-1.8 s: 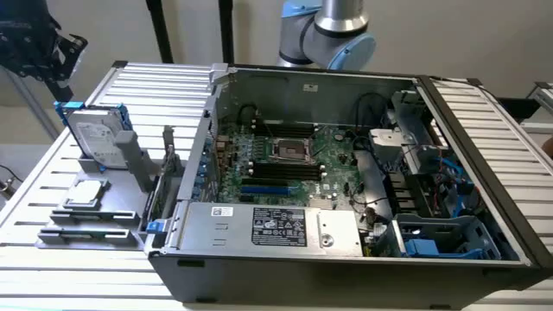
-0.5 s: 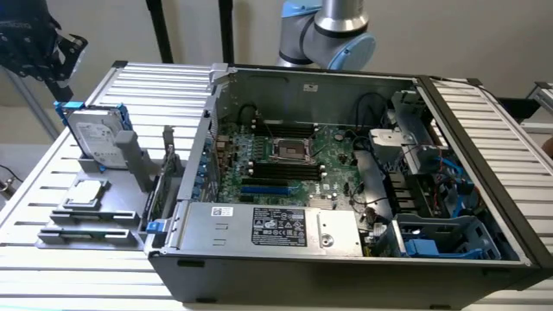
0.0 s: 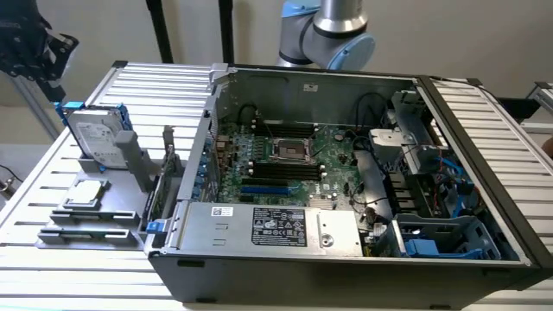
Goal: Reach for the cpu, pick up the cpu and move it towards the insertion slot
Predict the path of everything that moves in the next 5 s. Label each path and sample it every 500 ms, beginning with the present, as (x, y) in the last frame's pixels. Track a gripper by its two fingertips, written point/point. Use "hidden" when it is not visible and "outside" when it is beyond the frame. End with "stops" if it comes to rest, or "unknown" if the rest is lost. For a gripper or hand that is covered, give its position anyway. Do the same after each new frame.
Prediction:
black two-finger gripper: (54, 101)/(62, 96) (42, 102)/(50, 97) (35, 103)/(46, 99) (30, 103)/(48, 101) (23, 102)/(54, 102) (19, 104)/(59, 104) (16, 107)/(63, 107) (18, 115)/(65, 115) (20, 122)/(67, 123) (22, 130)/(68, 130) (25, 136)/(71, 137)

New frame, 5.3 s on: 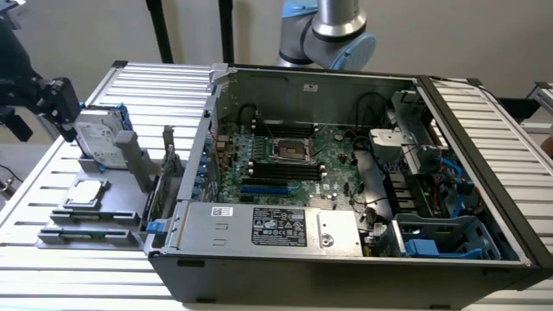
black two-finger gripper: (27, 140)/(72, 141) (30, 144)/(74, 145) (33, 148)/(77, 148) (37, 152)/(80, 152) (40, 155)/(83, 156) (43, 159)/(84, 160) (45, 163)/(86, 164) (48, 166)/(88, 167) (50, 170)/(90, 171) (52, 173)/(91, 174) (54, 176)/(93, 177)

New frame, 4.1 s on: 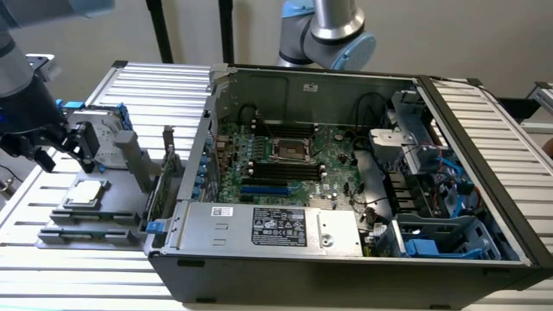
black two-finger gripper: (50, 170)/(90, 172) (52, 173)/(92, 175) (55, 176)/(94, 178) (57, 180)/(96, 181) (60, 183)/(98, 184) (62, 185)/(99, 186) (63, 187)/(100, 188) (65, 189)/(101, 190) stops

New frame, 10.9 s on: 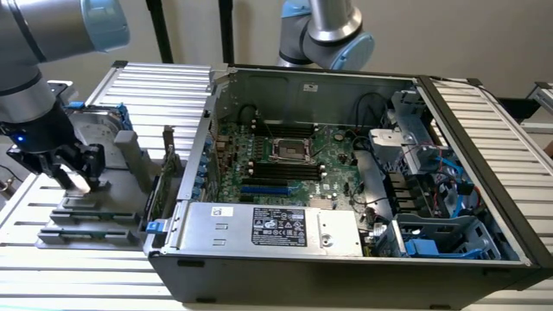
square silver CPU: (80, 184) (77, 176) (74, 168) (71, 160) (72, 151) (75, 141) (80, 131) (93, 126) (106, 121) (119, 116) (133, 112)
black two-finger gripper: (67, 187)/(95, 188) (64, 179)/(93, 180) (61, 171)/(90, 172) (58, 162)/(88, 163) (57, 153)/(89, 154) (60, 143)/(93, 144) (64, 132)/(99, 134) (77, 127)/(112, 129) (89, 122)/(125, 123) (102, 116)/(138, 118) (116, 112)/(152, 114)

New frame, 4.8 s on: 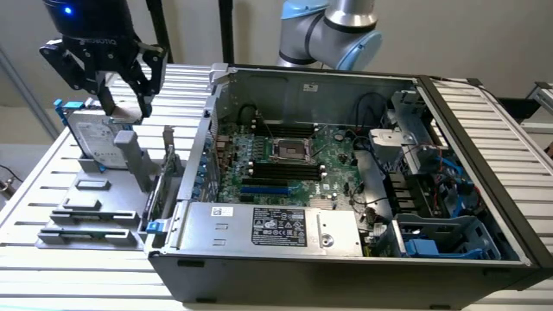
square silver CPU: (126, 113) (142, 111) (158, 108) (174, 106) (191, 106) (207, 105) (223, 103) (235, 101) (245, 98) (254, 95) (263, 93)
black two-finger gripper: (110, 113)/(146, 115) (125, 111)/(162, 113) (141, 109)/(178, 111) (157, 108)/(193, 110) (173, 107)/(209, 110) (190, 107)/(225, 110) (205, 106)/(240, 108) (217, 104)/(252, 106) (228, 101)/(261, 103) (238, 99)/(271, 101) (248, 96)/(280, 98)

